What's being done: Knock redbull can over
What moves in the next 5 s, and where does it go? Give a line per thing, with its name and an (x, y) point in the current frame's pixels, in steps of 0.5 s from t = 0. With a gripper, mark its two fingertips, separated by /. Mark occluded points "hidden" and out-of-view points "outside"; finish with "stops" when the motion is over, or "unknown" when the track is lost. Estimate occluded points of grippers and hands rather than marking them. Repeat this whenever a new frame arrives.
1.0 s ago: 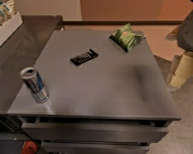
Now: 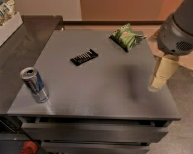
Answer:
robot gripper: (153, 90)/(150, 40) (132, 92)/(128, 43) (111, 92)/(108, 45) (93, 96)/(91, 51) (75, 100)/(74, 57) (62, 105)/(63, 62) (51, 104)/(53, 62) (41, 104)/(45, 62) (30, 105)/(37, 63) (23, 103)/(30, 68) (20, 98)/(26, 74)

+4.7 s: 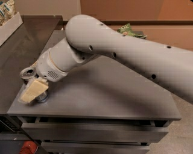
blue and silver Red Bull can: (35, 85) (33, 86) (33, 85) (36, 76) (46, 68) (61, 60) (77, 53) (89, 55) (98, 60) (103, 65) (106, 68)
robot gripper: (22, 101)/(27, 70) (19, 96)/(25, 76) (18, 91)/(24, 78) (20, 83)/(26, 71) (33, 76)/(37, 64) (50, 70)/(53, 58) (67, 63)/(68, 52) (81, 66)/(82, 54) (90, 70)/(90, 59) (96, 75)/(96, 63) (99, 78)/(99, 67)

